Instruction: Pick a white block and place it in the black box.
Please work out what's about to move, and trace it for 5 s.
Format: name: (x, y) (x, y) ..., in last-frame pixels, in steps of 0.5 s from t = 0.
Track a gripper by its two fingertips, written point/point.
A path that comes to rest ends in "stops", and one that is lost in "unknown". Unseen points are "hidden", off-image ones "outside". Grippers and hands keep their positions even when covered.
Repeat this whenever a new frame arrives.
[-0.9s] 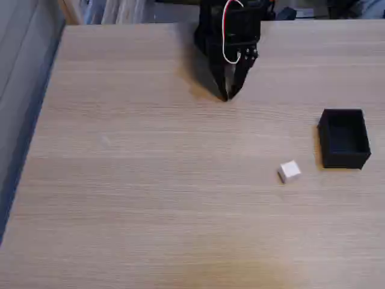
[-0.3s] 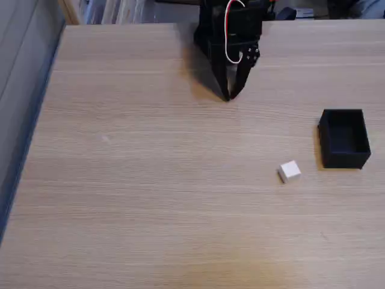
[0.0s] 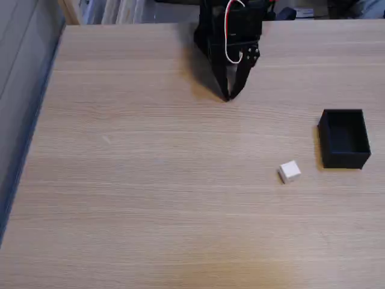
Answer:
white block: (289, 172) (289, 172) (289, 172) (289, 172) (289, 172) (289, 172) (289, 172) (290, 172) (288, 170) (307, 139) (352, 87)
gripper: (230, 98)/(230, 98) (229, 98)/(229, 98) (232, 96)/(232, 96) (255, 102)/(274, 99) (258, 124)/(284, 120) (265, 153)/(292, 149) (272, 170)/(300, 165) (276, 171)/(304, 168) (282, 178)/(294, 176) (300, 153)/(311, 151) (351, 86)/(360, 81)

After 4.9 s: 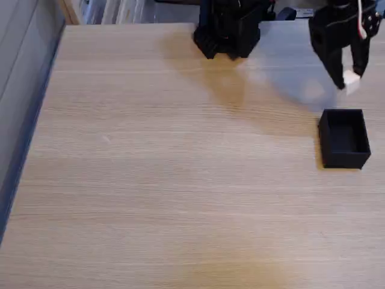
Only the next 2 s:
white block: (350, 82) (360, 107) (339, 138) (344, 142) (349, 145)
gripper: (345, 87)/(354, 82) (356, 115)/(365, 110) (349, 130)/(371, 120) (299, 132)/(299, 132) (246, 110)/(246, 110)

